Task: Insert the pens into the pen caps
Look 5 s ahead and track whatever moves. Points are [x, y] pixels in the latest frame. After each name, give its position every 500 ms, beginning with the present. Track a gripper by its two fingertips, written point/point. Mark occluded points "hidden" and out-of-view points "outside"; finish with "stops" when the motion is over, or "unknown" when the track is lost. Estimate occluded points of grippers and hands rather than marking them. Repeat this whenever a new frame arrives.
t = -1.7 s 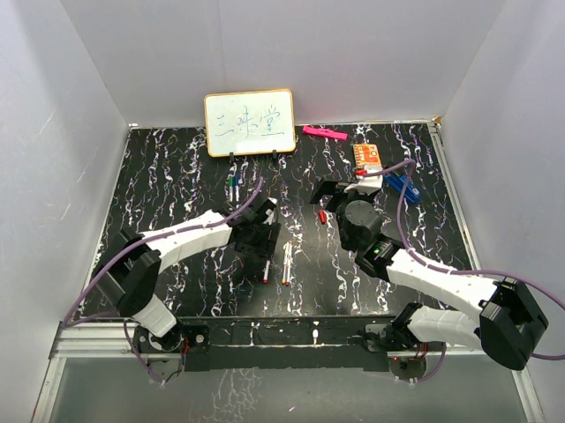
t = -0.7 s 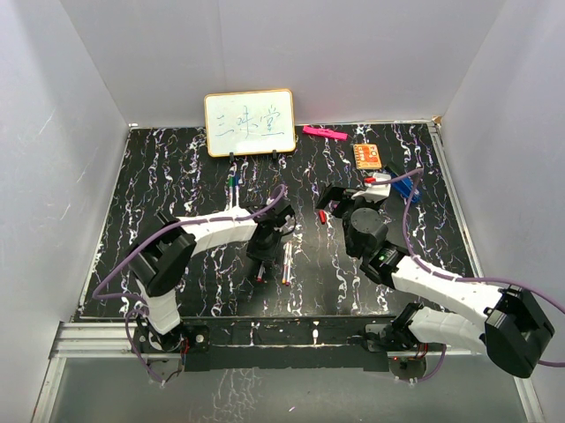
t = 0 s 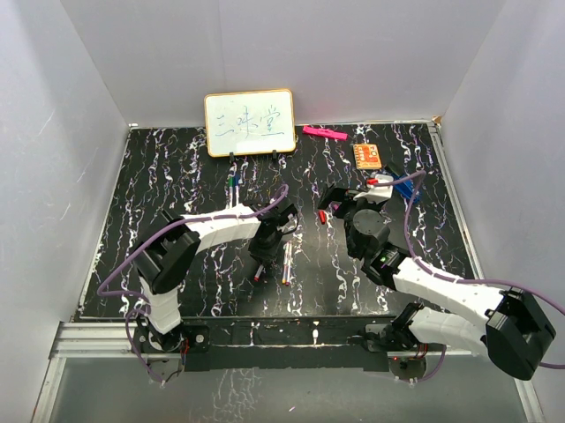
white pen with red end: [265, 262] [261, 258] [260, 247] [261, 234] [261, 231] [261, 231] [260, 230] [259, 229] [260, 229] [272, 228] [290, 226]
red pen cap: [322, 217] [322, 217] hidden hidden hidden hidden hidden hidden hidden hidden [309, 178]
robot's left gripper: [263, 266]/[264, 266] [260, 263]/[261, 264] [262, 246]/[263, 246] [260, 236]/[261, 236] [263, 234]/[264, 234] [263, 233]/[263, 234] [260, 231]/[261, 232] [259, 231]/[260, 231] [258, 230]/[259, 230] [267, 235]/[268, 235] [292, 229]/[293, 229]
robot's right gripper: [327, 182]/[358, 187] [335, 188]/[353, 192] [323, 192]/[334, 192] [317, 203]/[325, 203] [317, 212]/[325, 211] [318, 211]/[325, 210] [317, 214]/[323, 214] [321, 215]/[321, 215] [321, 214]/[321, 214] [314, 187]/[314, 187] [310, 177]/[310, 177]

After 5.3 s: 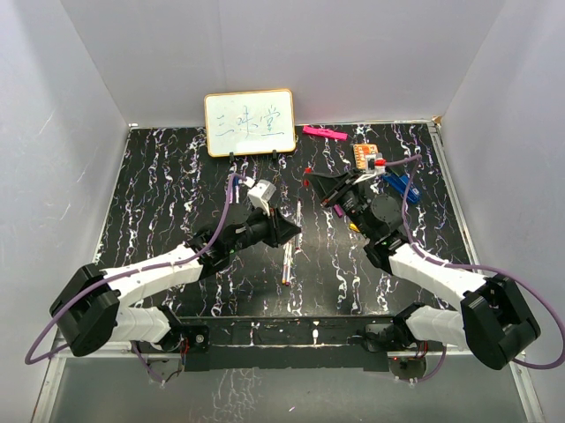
white pen with red end: [298, 225] [300, 224] [300, 224] [300, 223] [299, 223] [296, 222] [292, 221] [285, 219] [277, 217] [273, 222] [274, 232]
red pen cap: [306, 177] [305, 181] [303, 184] [301, 187] [299, 192] [297, 196] [293, 198] [285, 197] [276, 195] [270, 201] [269, 213]
robot's left gripper: [299, 227]/[300, 228] [301, 226]/[302, 226] [302, 226]/[303, 227] [302, 226]/[302, 227] [300, 224]/[301, 224] [298, 223]/[299, 223] [295, 223]/[296, 223] [285, 215]/[286, 216] [276, 213]/[277, 213] [269, 215]/[270, 215] [263, 193]/[263, 193]
robot's right gripper: [308, 173]/[309, 173] [306, 177]/[306, 177] [304, 180]/[305, 180] [303, 184]/[303, 184] [301, 188]/[301, 188] [298, 192]/[298, 192] [296, 199]/[296, 199] [284, 196]/[284, 196] [277, 195]/[277, 195] [269, 200]/[269, 200] [268, 217]/[270, 216]

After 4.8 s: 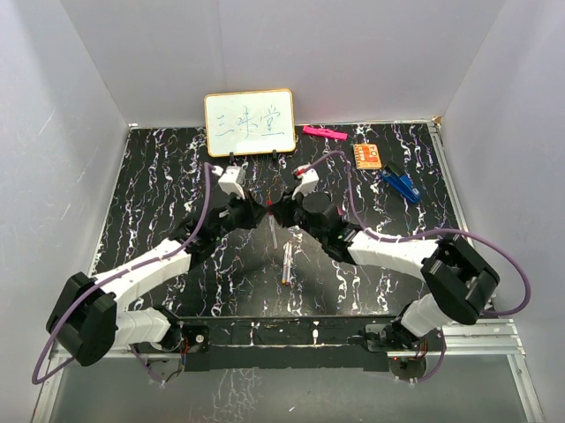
white pen with red end: [273, 227] [276, 242] [279, 256] [279, 257] [279, 257] [279, 257] [273, 249] [265, 221] [259, 198] [256, 190] [255, 190]
red pen cap: [269, 207] [269, 224] [269, 241] [269, 242] hidden hidden hidden hidden hidden hidden hidden
white pen with purple end: [290, 264] [290, 264] [290, 264] [290, 264] [290, 264] [290, 264] [303, 266] [313, 266] stops
robot's left gripper: [266, 207]/[266, 207] [258, 207]/[258, 207] [241, 211]/[241, 211] [236, 218]/[236, 218] [236, 218]/[236, 218] [236, 216]/[236, 216] [235, 216]/[235, 216] [234, 216]/[234, 216] [236, 218]/[236, 218] stops
robot's right gripper: [269, 207]/[269, 207] [272, 192]/[274, 191] [276, 226]/[292, 217] [267, 239]/[278, 231] [266, 246]/[275, 240] [271, 253]/[274, 250] [269, 248]/[269, 248] [257, 204]/[257, 204] [252, 185]/[252, 185] stops

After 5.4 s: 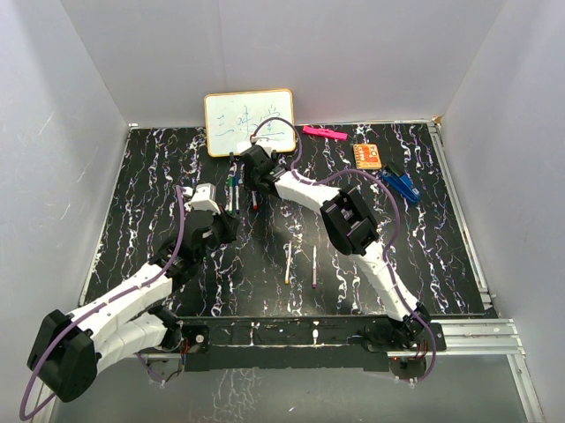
robot's left gripper: [239, 220]/[239, 220] [243, 222]/[243, 222] [252, 231]/[252, 231] [273, 252]/[278, 253] [285, 257]/[296, 261] [280, 258]/[291, 263] [284, 258]/[293, 262] [279, 267]/[286, 270] [279, 267]/[280, 267] stops
robot's right gripper: [248, 183]/[254, 183] [263, 186]/[276, 185] [285, 162]/[316, 162] [315, 161]/[345, 167] [327, 173]/[357, 181] [335, 173]/[365, 182] [337, 173]/[366, 182] [338, 176]/[367, 185] [345, 182]/[374, 191] [351, 199]/[380, 206] [349, 210]/[373, 210]

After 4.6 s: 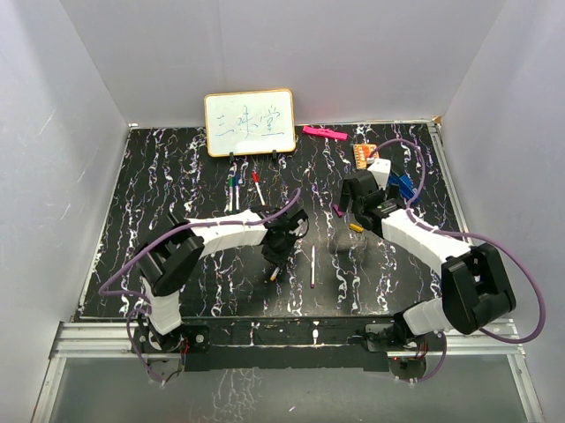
white pen with yellow end: [282, 263] [282, 263] [277, 261] [276, 261] [276, 261] [276, 261] [276, 261] [276, 261] [276, 260] [266, 255] [273, 235]
yellow pen cap: [356, 227] [356, 227] [356, 227] [356, 227] [356, 227] [355, 229] [353, 230] [351, 231] [350, 232] hidden [340, 170]
robot's left gripper: [279, 267]/[280, 268] [278, 266]/[279, 267] [274, 263]/[275, 264] [274, 263]/[275, 263] [274, 263]/[275, 263] [274, 263]/[275, 263] [274, 263]/[275, 263] [274, 263]/[275, 263] [274, 262]/[275, 263] [264, 259]/[265, 259] [273, 238]/[273, 239]
robot's right gripper: [350, 202]/[380, 207] [348, 212]/[371, 210] [347, 224]/[366, 221] [350, 228]/[369, 226] [347, 227]/[362, 225] [347, 227]/[356, 226] [350, 231]/[353, 231] [352, 231]/[352, 231] [352, 229]/[352, 229] [353, 198]/[353, 199] [338, 173]/[339, 173]

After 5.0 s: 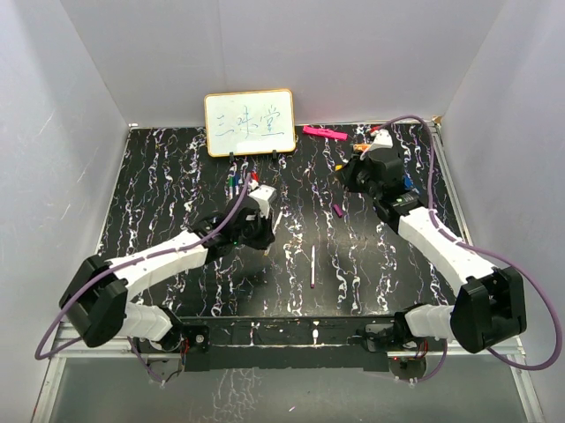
white pen with yellow end: [274, 234] [279, 228] [284, 229] [288, 226] stops
yellow pen cap: [340, 170] [307, 165] [296, 166] [299, 174] [297, 181] [294, 189] [293, 192] stops
robot's left gripper: [273, 237]/[274, 238] [281, 227]/[281, 227] [284, 231]/[285, 231] [290, 230]/[290, 231] stops
robot's right gripper: [337, 172]/[338, 172] [300, 166]/[300, 166] [296, 172]/[297, 172] [302, 173]/[302, 173] [297, 181]/[298, 181] [293, 189]/[294, 189] [293, 190]/[294, 190] [294, 193]/[294, 193] stops

